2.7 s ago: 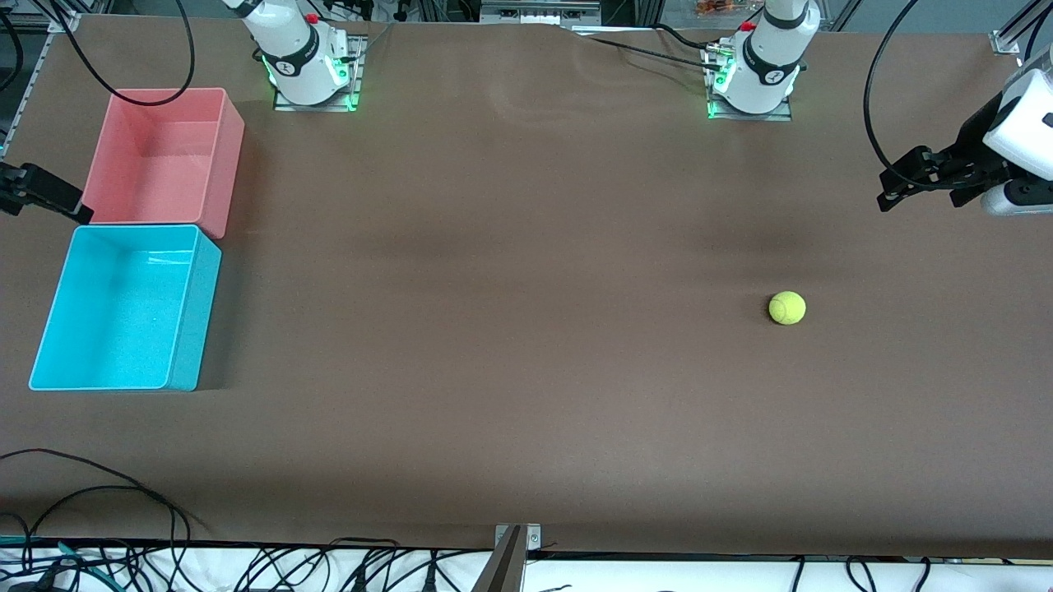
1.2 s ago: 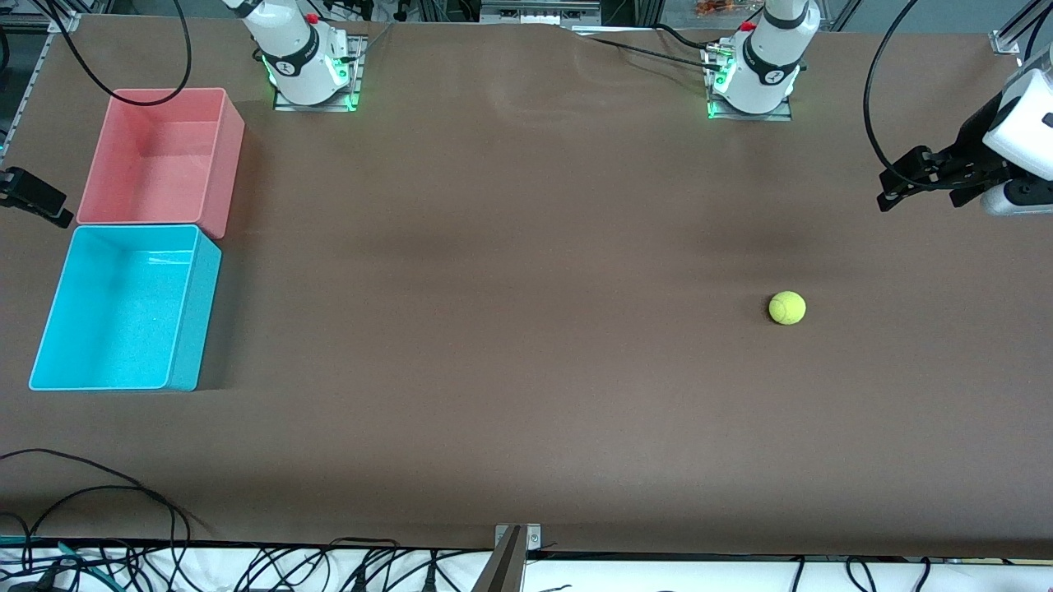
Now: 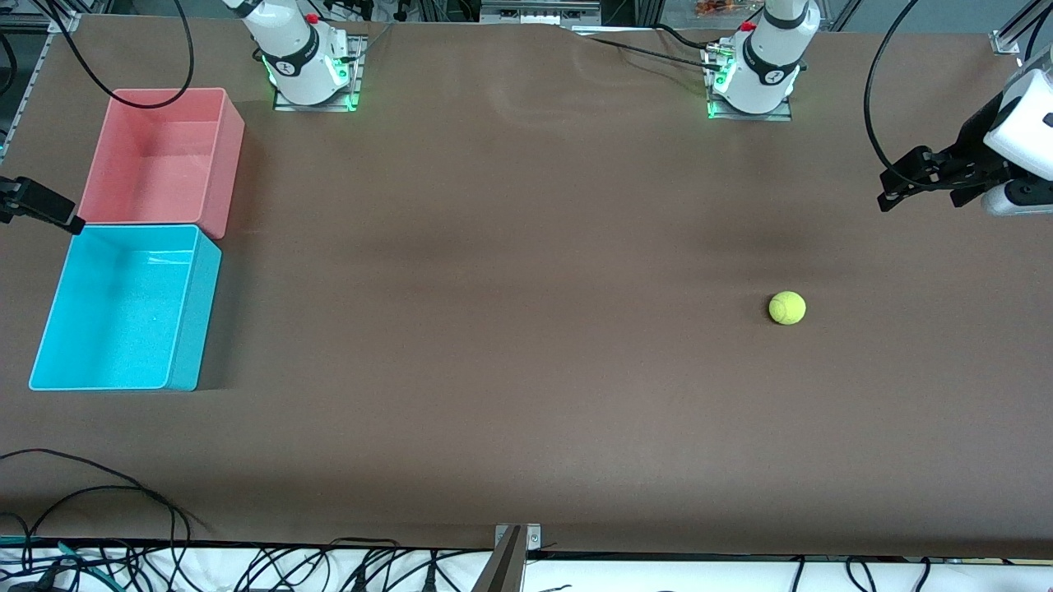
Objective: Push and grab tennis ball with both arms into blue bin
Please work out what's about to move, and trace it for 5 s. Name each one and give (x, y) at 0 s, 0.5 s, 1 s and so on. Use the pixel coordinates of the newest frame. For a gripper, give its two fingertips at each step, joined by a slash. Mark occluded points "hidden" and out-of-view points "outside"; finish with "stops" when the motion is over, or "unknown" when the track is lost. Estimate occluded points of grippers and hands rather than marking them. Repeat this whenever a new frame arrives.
robot's right gripper: (13, 217)/(78, 227) (14, 217)/(78, 228) (18, 219)/(81, 230) (3, 200)/(71, 212) (29, 214)/(94, 224) (26, 214)/(92, 225) (28, 219)/(94, 230) (27, 219)/(93, 230) outside/(55, 224) outside/(45, 219) outside/(49, 228)

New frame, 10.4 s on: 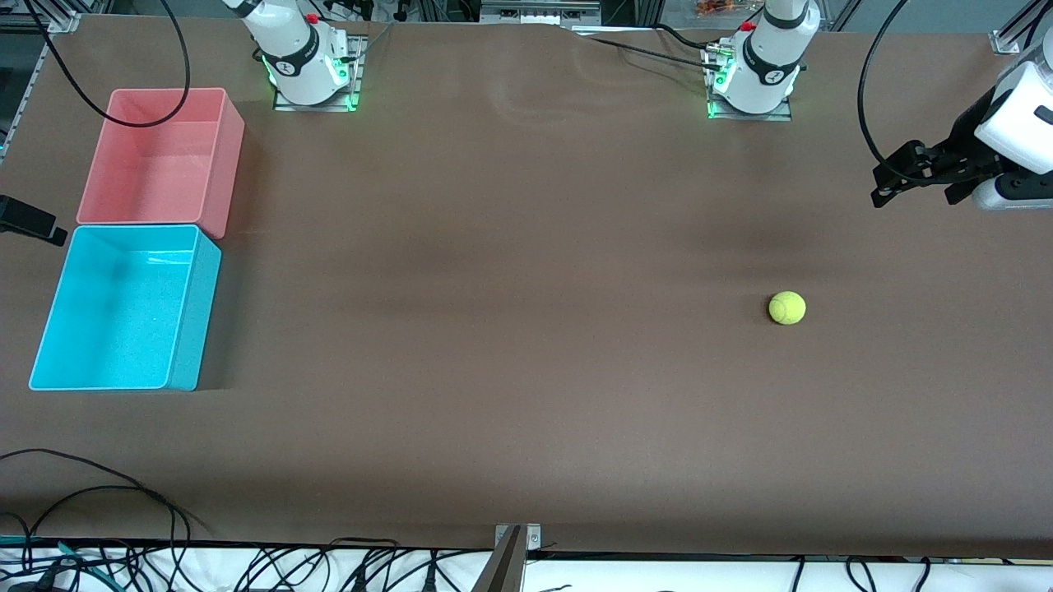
robot's left gripper: (878, 199)/(945, 197) (884, 199)/(951, 196) (884, 199)/(951, 196) (884, 199)/(951, 196) (884, 199)/(951, 196) (884, 199)/(951, 196) (882, 203)/(948, 200) (856, 238)/(917, 235) (869, 245)/(927, 239) (835, 259)/(888, 254) (817, 278)/(868, 275)
robot's right gripper: outside/(61, 238) outside/(61, 238) outside/(62, 238) (18, 231)/(86, 235) (37, 225)/(107, 226) (17, 227)/(85, 231) stops

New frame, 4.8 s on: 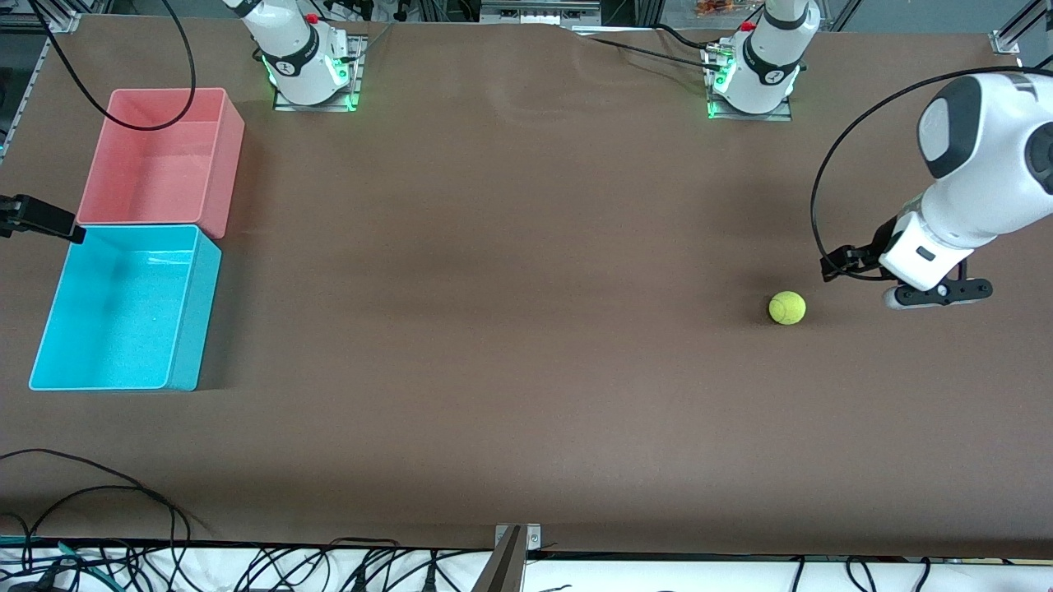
yellow tennis ball: (786, 307) (786, 307) (786, 307) (786, 307) (786, 307) (786, 307) (786, 307) (786, 307) (786, 307) (786, 307) (758, 309)
robot's left gripper: (828, 272)/(880, 267) (804, 276)/(853, 272) (803, 268)/(831, 266) (819, 266)/(820, 267) (832, 267)/(832, 268) (837, 295)/(837, 295) (820, 304)/(820, 304) (815, 304)/(815, 304) (812, 304)/(812, 304) (811, 312)/(812, 312) (791, 313)/(791, 314)

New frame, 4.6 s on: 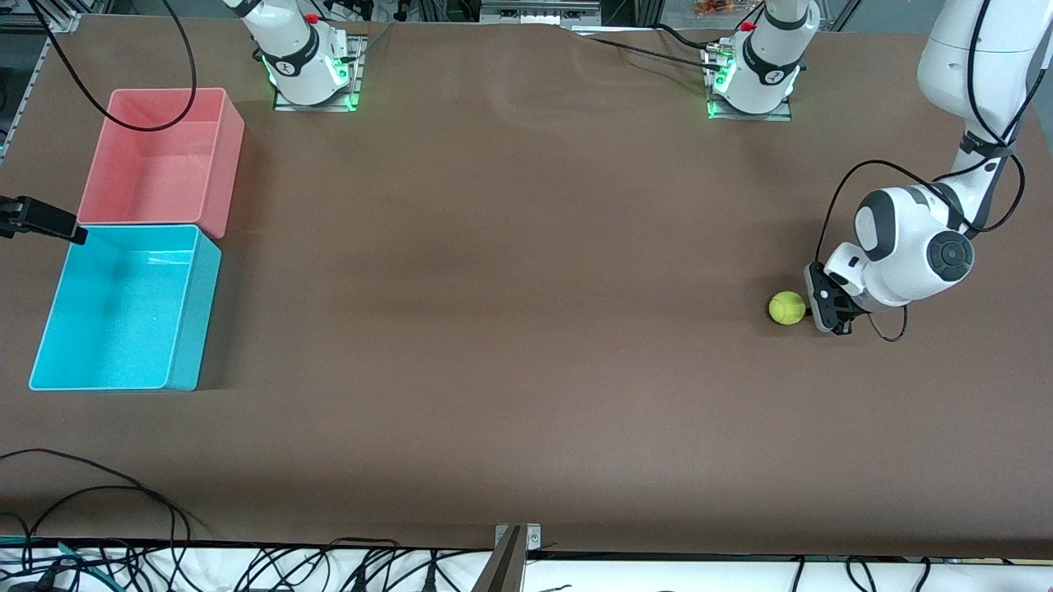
yellow tennis ball: (786, 307) (747, 309) (687, 308) (633, 298) (588, 286) (559, 271) (548, 264) stops
robot's left gripper: (811, 312)/(811, 313) (770, 314)/(771, 315) (774, 323)/(774, 323) (811, 320)/(811, 321) (832, 311)/(833, 312) (860, 251)/(877, 278) (891, 221)/(930, 263) (915, 174)/(980, 206) (883, 155)/(951, 168) (879, 158)/(946, 169) (892, 163)/(958, 171)
robot's right gripper: (16, 231)/(81, 237) (16, 231)/(81, 237) (16, 231)/(81, 237) (15, 230)/(81, 237) (16, 230)/(81, 237) (62, 245)/(122, 247) (100, 260)/(158, 260) (186, 280)/(237, 274) (281, 283)/(332, 277) (365, 288)/(415, 283) (447, 288)/(494, 283)

